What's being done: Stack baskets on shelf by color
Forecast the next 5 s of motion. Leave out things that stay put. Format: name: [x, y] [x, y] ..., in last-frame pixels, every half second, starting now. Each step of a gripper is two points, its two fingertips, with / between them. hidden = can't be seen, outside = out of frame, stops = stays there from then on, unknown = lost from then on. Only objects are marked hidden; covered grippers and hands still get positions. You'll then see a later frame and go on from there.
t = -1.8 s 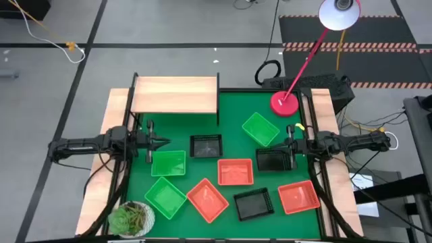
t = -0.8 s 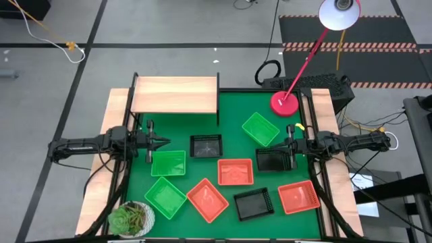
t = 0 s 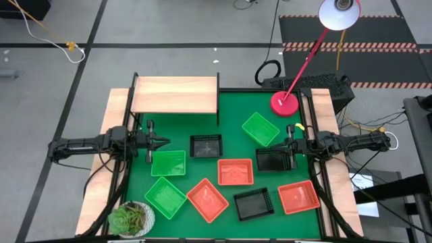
robot's left gripper: [170, 141]/[170, 143] [170, 141]/[170, 143] [170, 141]/[170, 143] [170, 141]/[170, 143] [170, 141]/[170, 142] [170, 140]/[170, 141] [169, 139]/[169, 140] [159, 129]/[159, 129] [160, 124]/[160, 125] [165, 126]/[165, 126] [165, 126]/[165, 126]
robot's right gripper: [270, 148]/[270, 148] [270, 148]/[270, 148] [270, 148]/[270, 148] [270, 148]/[270, 148] [270, 148]/[270, 148] [270, 148]/[270, 148] [270, 148]/[270, 148] [270, 148]/[270, 148] [270, 147]/[270, 147] [274, 137]/[274, 137] [278, 124]/[278, 124]

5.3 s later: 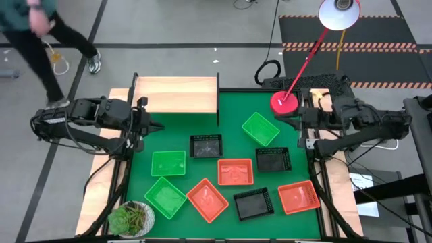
green plastic basket: [169, 163] [169, 163] [169, 163] [169, 163] [169, 163] [169, 163] [169, 162] [169, 159] [176, 153] [174, 123] [164, 93]
robot's left gripper: [165, 126]/[165, 129] [167, 139]/[166, 143] [158, 158]/[157, 162] [153, 163]/[149, 169] [157, 166]/[150, 172] [155, 167]/[150, 171] [152, 165]/[148, 168] [156, 167]/[155, 167] [165, 165]/[164, 166] [165, 137]/[165, 137] [158, 104]/[158, 105]
robot's right gripper: [273, 118]/[273, 118] [258, 127]/[258, 127] [252, 135]/[252, 135] [253, 135]/[253, 135] [252, 135]/[252, 135] [251, 133]/[251, 133] [251, 133]/[251, 133] [251, 128]/[251, 128] stops

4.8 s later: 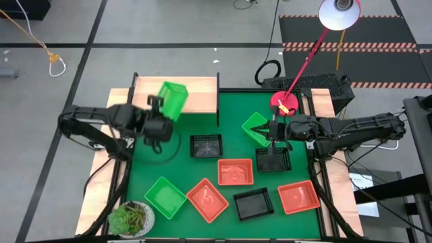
green plastic basket: [171, 101] [153, 80] [150, 80] [147, 85] [145, 90] stops
robot's left gripper: [164, 116]/[164, 116] [151, 97]/[151, 97] [149, 96]/[149, 96] [148, 100]/[148, 100] [145, 102]/[145, 104] [146, 101]/[146, 104] [147, 97]/[147, 106] [158, 104]/[162, 113] [189, 120]/[192, 130] [199, 128]/[201, 139] [198, 128]/[201, 139]
robot's right gripper: [251, 128]/[251, 128] [251, 128]/[251, 128] [251, 128]/[251, 128] [251, 128]/[251, 128] [251, 128]/[251, 128] [251, 128]/[251, 128] [251, 129]/[251, 129] [248, 153]/[248, 149] [260, 192]/[259, 186] [276, 196]/[272, 189] [278, 202]/[273, 197]

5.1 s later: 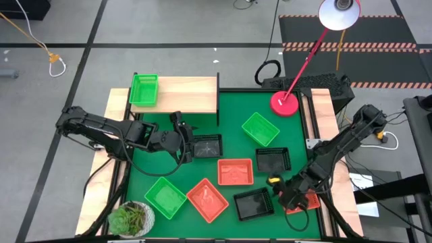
black plastic basket: [254, 204] [254, 204] [251, 204] [250, 202] [242, 178] [229, 141] [232, 128] [231, 127] [230, 128] [231, 127] [223, 121]
robot's left gripper: [198, 128]/[201, 139] [198, 128]/[201, 139] [199, 128]/[201, 139] [199, 128]/[201, 139] [194, 128]/[197, 138] [189, 131]/[192, 143] [217, 139]/[220, 152] [227, 135]/[228, 148] [225, 138]/[225, 146] [226, 141]/[225, 146] [223, 144]/[223, 145]
robot's right gripper: [276, 203]/[271, 198] [270, 202]/[265, 199] [269, 204]/[263, 202] [263, 202]/[263, 202] [258, 208]/[258, 208] [231, 161]/[231, 160] [232, 144]/[232, 143] [231, 145]/[231, 144] [229, 145]/[230, 144] [228, 144]/[228, 144] [227, 150]/[228, 144]

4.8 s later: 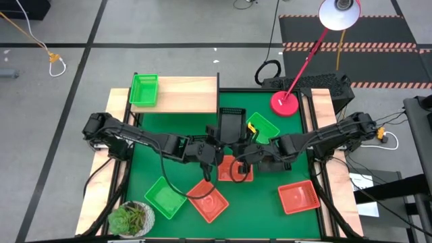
black plastic basket: [232, 126] [211, 114] [191, 102] [178, 92] [176, 89] stops
robot's left gripper: [225, 144]/[225, 144] [209, 143]/[209, 143] [181, 124]/[181, 124] [176, 107]/[176, 108] [172, 104]/[172, 104] [171, 102]/[171, 103] [169, 101]/[169, 104] [169, 100]/[169, 104] [171, 102]/[172, 106] [171, 103]/[173, 107] [185, 116]/[186, 121]
robot's right gripper: [228, 145]/[228, 144] [237, 159]/[238, 149] [254, 167]/[254, 156] [254, 167]/[254, 156] [254, 167]/[254, 156] [254, 168]/[254, 157] [254, 168]/[254, 157] [254, 168]/[254, 157] [254, 168]/[253, 157] [251, 171]/[250, 161] [247, 173]/[245, 164]

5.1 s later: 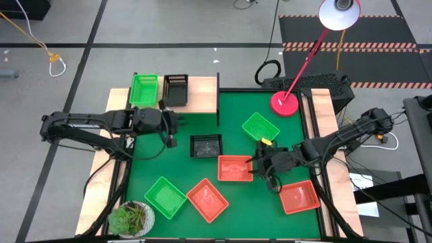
red plastic basket: [236, 168] [236, 168] [237, 168] [238, 162] [230, 153] [212, 112] [201, 83] [203, 79] [205, 84] stops
robot's left gripper: [188, 118]/[188, 123] [189, 119]/[190, 124] [190, 121]/[190, 125] [190, 121]/[190, 126] [188, 121]/[189, 125] [175, 117]/[176, 122] stops
robot's right gripper: [247, 171]/[245, 162] [254, 173]/[251, 168] [253, 174]/[249, 170] [250, 175]/[250, 175] [238, 173]/[238, 173] [210, 124]/[210, 123] [196, 93]/[196, 92] [199, 92]/[199, 91] [201, 96]/[201, 96] [202, 100]/[202, 100] [203, 105]/[203, 104]

